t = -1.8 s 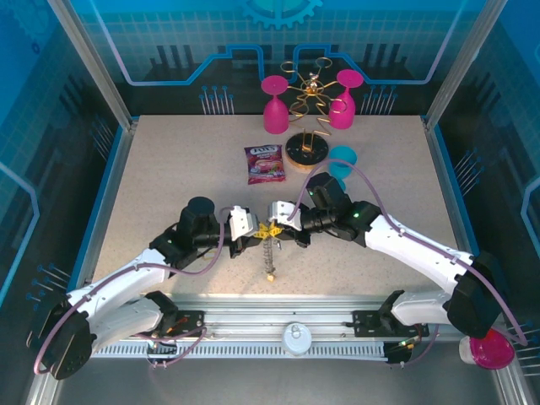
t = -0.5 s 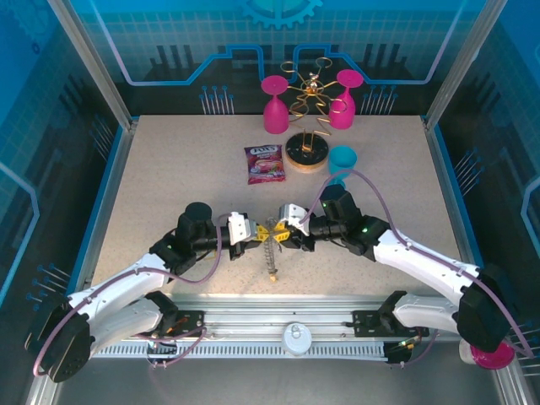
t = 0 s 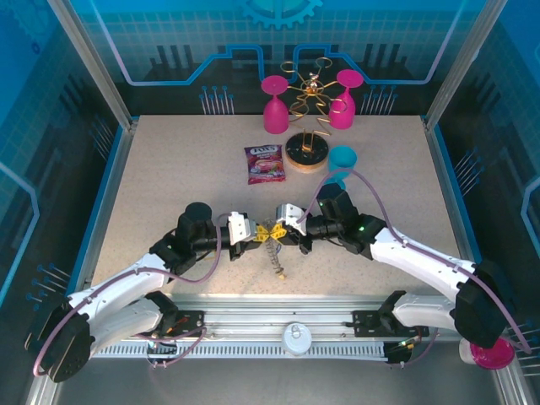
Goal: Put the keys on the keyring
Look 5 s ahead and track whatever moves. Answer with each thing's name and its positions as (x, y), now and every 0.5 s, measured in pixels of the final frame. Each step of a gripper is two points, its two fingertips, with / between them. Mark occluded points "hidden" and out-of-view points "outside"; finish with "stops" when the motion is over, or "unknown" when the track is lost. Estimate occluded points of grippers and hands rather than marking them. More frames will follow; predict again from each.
robot's left gripper: (268, 234)/(268, 235) (267, 233)/(268, 240) (266, 237)/(267, 246) (266, 238)/(267, 245) (266, 241)/(266, 242) (265, 242)/(266, 243) (261, 222)/(266, 244) (217, 205)/(240, 212) (188, 253)/(202, 240) (194, 254)/(204, 244) (200, 257)/(205, 251)

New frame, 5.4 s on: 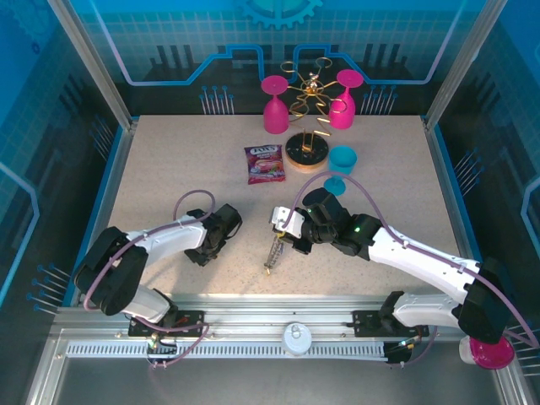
key with yellow tag: hidden hidden (211, 251) (222, 247) (241, 241) (260, 235) (264, 237) stops
robot's left gripper: (200, 256)/(205, 252) (200, 255)/(204, 252) (201, 252)/(202, 252) (216, 220)/(216, 220) (239, 215)/(239, 215) (260, 233)/(260, 233) (265, 233)/(265, 234) (270, 235)/(270, 235) stops

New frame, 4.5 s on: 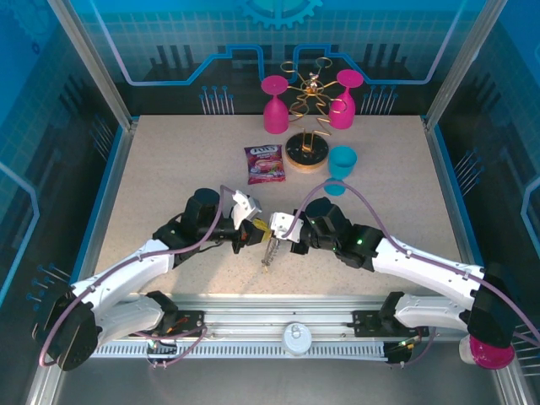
large metal keyring: (273, 246) (272, 247) (272, 247) (272, 247) (268, 247) (262, 245) (261, 243) stops
key with blue tag: (277, 246) (276, 246) (276, 246) (277, 246) (273, 246) (267, 246) (267, 243) (264, 245) stops
robot's right gripper: (276, 229)/(276, 229) (275, 229)/(275, 229) (274, 230)/(275, 229) (275, 229)/(275, 229) (274, 229)/(274, 228) (274, 228)/(274, 228) (273, 238)/(276, 230) (268, 236)/(271, 230) (266, 231)/(269, 226) (268, 236)/(272, 228) (268, 237)/(271, 228)

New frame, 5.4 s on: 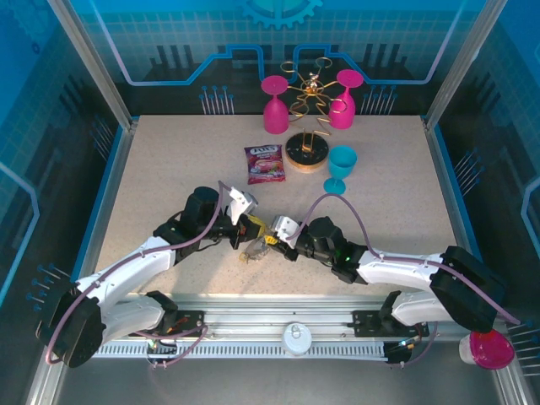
large metal keyring: (257, 246) (257, 246) (259, 245) (260, 244) (261, 244) (264, 243) (267, 242) stops
robot's left gripper: (264, 226)/(264, 227) (264, 227)/(264, 227) (264, 227)/(264, 227) (264, 227)/(264, 227) (264, 227)/(264, 227) (263, 226)/(263, 227) (262, 226)/(262, 226) (260, 223)/(264, 228) (253, 220)/(261, 233) (265, 221)/(269, 238) (269, 225)/(271, 235)

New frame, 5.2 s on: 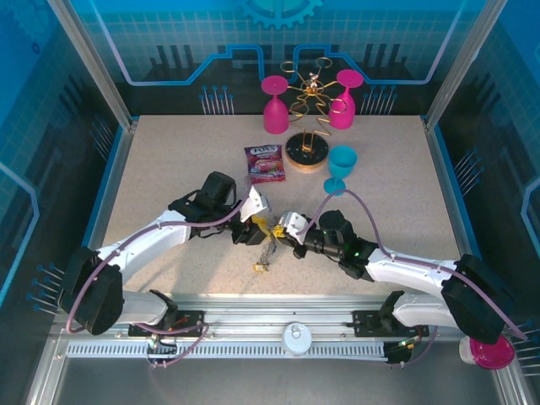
robot's left gripper: (266, 225)/(269, 235) (259, 220)/(264, 230) (261, 224)/(264, 237) (267, 230)/(267, 238) (268, 235)/(268, 235) (268, 234)/(268, 234) (267, 236)/(267, 237) (265, 237)/(265, 237) (267, 236)/(267, 236) (261, 223)/(262, 237) (257, 231)/(259, 244)
robot's right gripper: (275, 230)/(275, 230) (275, 230)/(275, 230) (275, 232)/(275, 231) (274, 234)/(274, 234) (274, 234)/(274, 234) (276, 238)/(278, 229) (273, 241)/(274, 235) (269, 237)/(269, 232) stops

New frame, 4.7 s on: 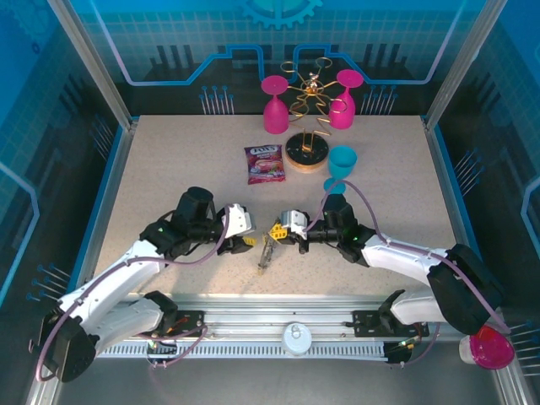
large metal keyring: (268, 247) (269, 249) (269, 249) (269, 250) (269, 250) (271, 252) (268, 245) (265, 237) (249, 232) (241, 239) (241, 247)
key with yellow tag: (266, 240) (267, 240) (267, 242) (267, 244) (266, 243) (267, 243) (263, 236) (259, 228) (250, 225) (246, 232) (246, 236)
key with blue tag: (271, 249) (273, 252) (274, 251) (277, 249) (275, 251) (276, 252) (272, 244) (268, 236) hidden hidden hidden
robot's left gripper: (253, 226)/(256, 240) (260, 233)/(262, 243) (265, 243)/(265, 243) (266, 243)/(266, 247) (261, 229)/(263, 244) (263, 231)/(264, 242) (266, 234)/(266, 240) (265, 231)/(265, 231) (243, 213)/(243, 213) (243, 228)/(243, 228) (243, 231)/(243, 231)
robot's right gripper: (271, 234)/(271, 233) (271, 236)/(271, 235) (270, 235)/(270, 235) (271, 234)/(271, 234) (270, 235)/(270, 235) (270, 236)/(270, 236) (268, 235)/(268, 235) (272, 231)/(273, 220) (260, 247)/(262, 235) (250, 247)/(255, 233) (246, 239)/(250, 230)

